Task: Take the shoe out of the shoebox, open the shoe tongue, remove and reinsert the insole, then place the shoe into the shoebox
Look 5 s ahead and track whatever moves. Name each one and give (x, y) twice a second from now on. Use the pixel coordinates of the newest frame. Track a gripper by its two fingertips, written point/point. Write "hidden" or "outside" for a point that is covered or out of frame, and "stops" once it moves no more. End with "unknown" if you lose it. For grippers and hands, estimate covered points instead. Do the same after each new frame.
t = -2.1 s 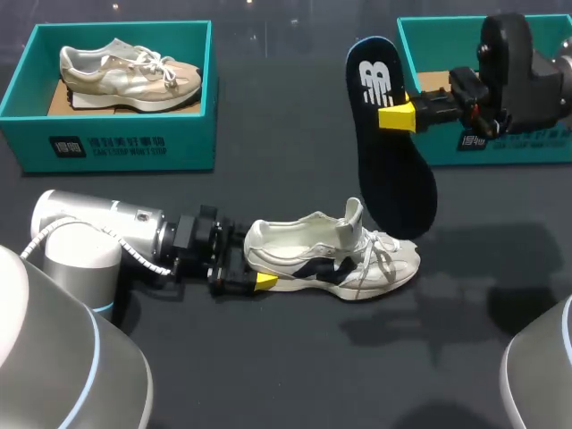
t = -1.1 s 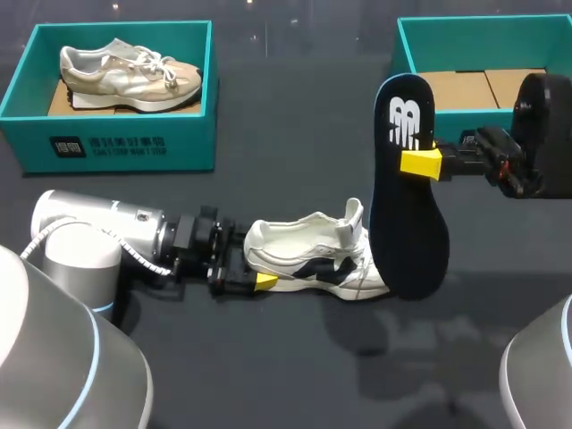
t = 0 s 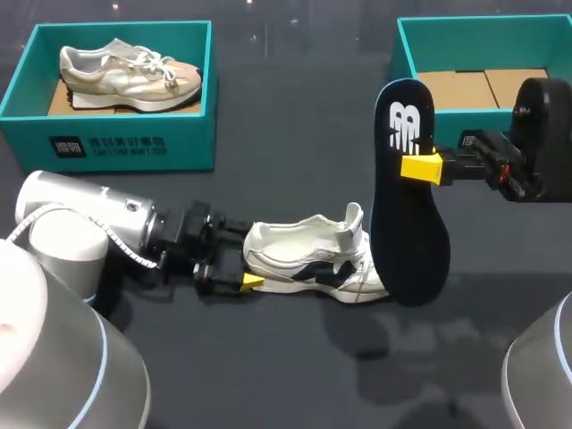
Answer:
robot's left gripper: (269, 243)/(263, 281) (245, 236)/(240, 276) (244, 235)/(240, 279) (246, 229)/(240, 272) (246, 223)/(241, 266) (248, 222)/(244, 266) (246, 221)/(243, 265) (265, 202)/(258, 246) (279, 186)/(271, 225) (296, 191)/(289, 230) (310, 206)/(307, 239)

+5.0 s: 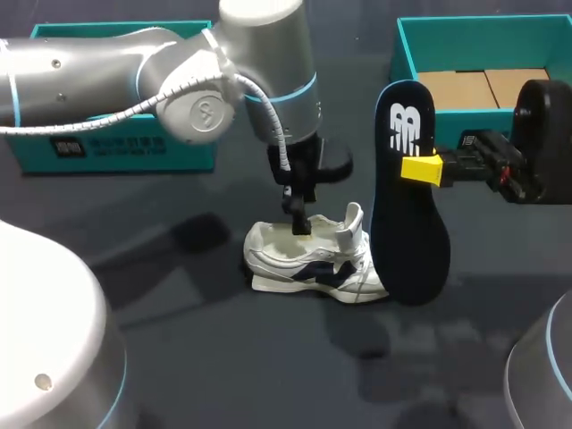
white sneaker with navy logo: (331, 261) (330, 261) (329, 261) (322, 260) (314, 259) (288, 253) (285, 264) (293, 273) (304, 276) (308, 279) (309, 280)
robot's left gripper: (310, 206)/(307, 239) (314, 228)/(313, 249) (312, 242)/(311, 243) (311, 229)/(311, 230) (308, 226)/(306, 227) (289, 221)/(287, 222) (291, 236)/(289, 236) (306, 249)/(304, 249) (316, 252)/(314, 252) (328, 257)/(324, 257) (362, 219)/(322, 227)

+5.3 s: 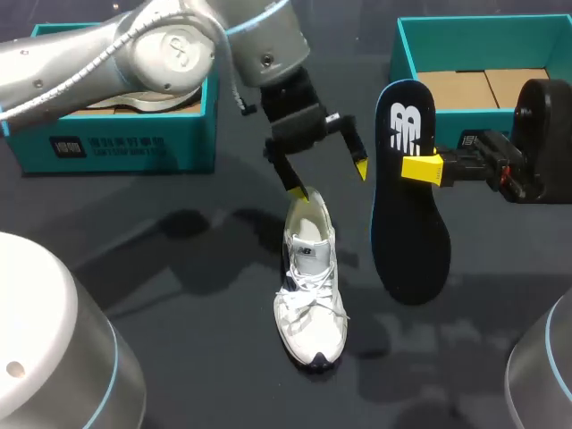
black and blue insole: (408, 198) (408, 198) (408, 198) (436, 180) (429, 160) (421, 154) (413, 151) (404, 148) (389, 148) (375, 148) (371, 149)
robot's left gripper: (358, 178)/(309, 199) (349, 157)/(307, 190) (343, 132)/(313, 176) (343, 103)/(332, 154) (334, 103)/(331, 150) (333, 109)/(327, 153) (338, 113)/(329, 157) (350, 116)/(337, 158) (360, 112)/(346, 154) (370, 121)/(360, 148) (372, 130)/(366, 144)
robot's right gripper: (401, 168)/(400, 166) (401, 168)/(400, 166) (401, 168)/(400, 166) (430, 143)/(429, 142) (422, 125)/(421, 126) (410, 112)/(409, 113) (396, 108)/(395, 110) (384, 103)/(383, 105) (374, 100)/(374, 102) (361, 104)/(361, 107) (360, 107)/(360, 109)

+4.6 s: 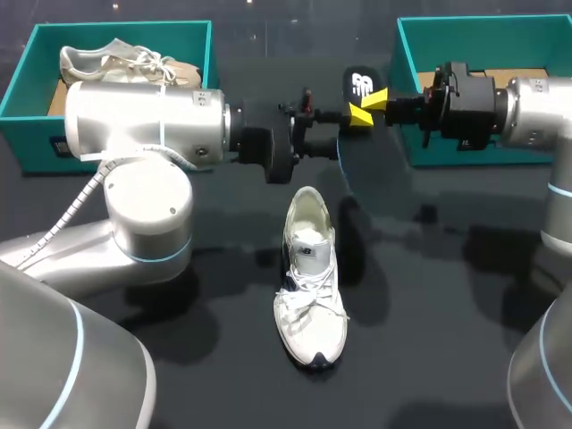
black and blue insole: (372, 148) (371, 150) (364, 147) (353, 148) (341, 154) (318, 117) (316, 105) (311, 97) (309, 105) (307, 113) (306, 123)
robot's left gripper: (371, 124)/(363, 145) (371, 134)/(367, 142) (367, 136)/(366, 139) (338, 130)/(338, 133) (337, 143)/(336, 146) (312, 116)/(312, 119) (314, 116)/(314, 119) (310, 112)/(310, 114) (306, 108)/(306, 108) (305, 111)/(305, 110) (310, 121)/(310, 119)
robot's right gripper: (361, 105)/(361, 107) (360, 107)/(359, 110) (361, 101)/(359, 114) (378, 87)/(371, 128) stops

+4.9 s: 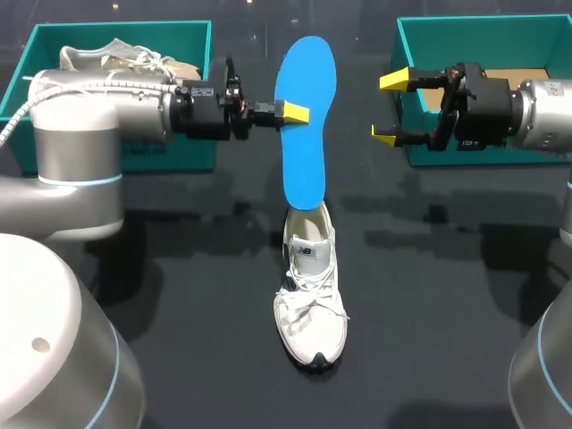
black and blue insole: (305, 120) (310, 134) (312, 140) (315, 145) (317, 148) stops
robot's left gripper: (309, 119)/(309, 117) (313, 129)/(314, 127) (316, 134)/(317, 132) (318, 139)/(318, 137) stops
robot's right gripper: (379, 86)/(371, 128) (383, 85)/(384, 125) (384, 56)/(403, 98) (369, 38)/(408, 74) (341, 33)/(395, 60) (308, 43)/(371, 55) (293, 52)/(358, 53) (290, 46)/(354, 52) (315, 40)/(376, 59) (336, 51)/(388, 81) (354, 67)/(394, 105)

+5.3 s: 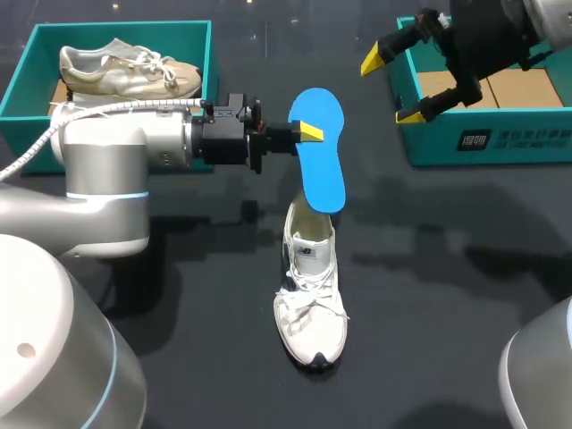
black and blue insole: (319, 148) (319, 148) (314, 135) (304, 117) (298, 94) (296, 100) (294, 105) (294, 112) (299, 117) stops
robot's left gripper: (322, 140)/(322, 137) (322, 140)/(322, 137) (317, 128)/(317, 126) (308, 118)/(308, 117) (302, 106)/(302, 106) (294, 101)/(294, 103) (289, 106)/(289, 109) (295, 115)/(296, 118) (301, 110)/(301, 113) (302, 106)/(302, 109) (304, 108)/(304, 111)
robot's right gripper: (361, 75)/(393, 117) (369, 81)/(385, 128) (376, 87)/(381, 134) (378, 94)/(376, 140) stops

